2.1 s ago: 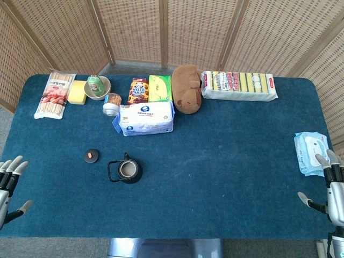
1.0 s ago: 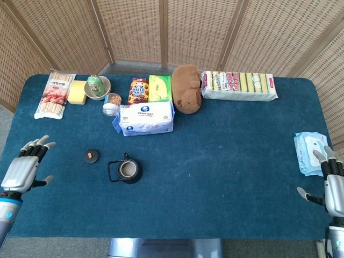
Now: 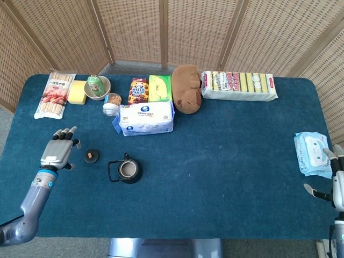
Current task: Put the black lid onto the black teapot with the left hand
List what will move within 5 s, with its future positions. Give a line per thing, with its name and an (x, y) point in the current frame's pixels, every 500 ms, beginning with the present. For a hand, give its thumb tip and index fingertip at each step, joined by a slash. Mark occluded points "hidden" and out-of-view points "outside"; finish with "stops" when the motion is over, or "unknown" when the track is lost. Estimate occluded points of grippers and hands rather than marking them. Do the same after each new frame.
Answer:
left robot hand: (73, 166)/(80, 147) (81, 165)/(89, 144) (86, 167)/(95, 146) (89, 168)/(97, 147) (89, 167)/(98, 147) (89, 165)/(98, 148) (89, 158)/(96, 149) (89, 152)/(97, 143) (106, 146)/(115, 137) (122, 154)/(132, 146) (128, 165)/(139, 158)

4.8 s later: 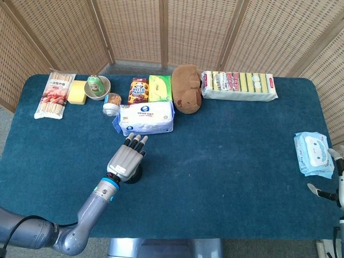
left robot hand: (128, 163)/(139, 156) (127, 167)/(139, 160) (126, 169)/(138, 161) (127, 170)/(139, 162) (127, 170)/(141, 161) (127, 169)/(145, 156) (129, 168)/(149, 151) (131, 166)/(151, 149) (128, 168)/(148, 150) (125, 167)/(145, 149) (117, 162)/(138, 134)

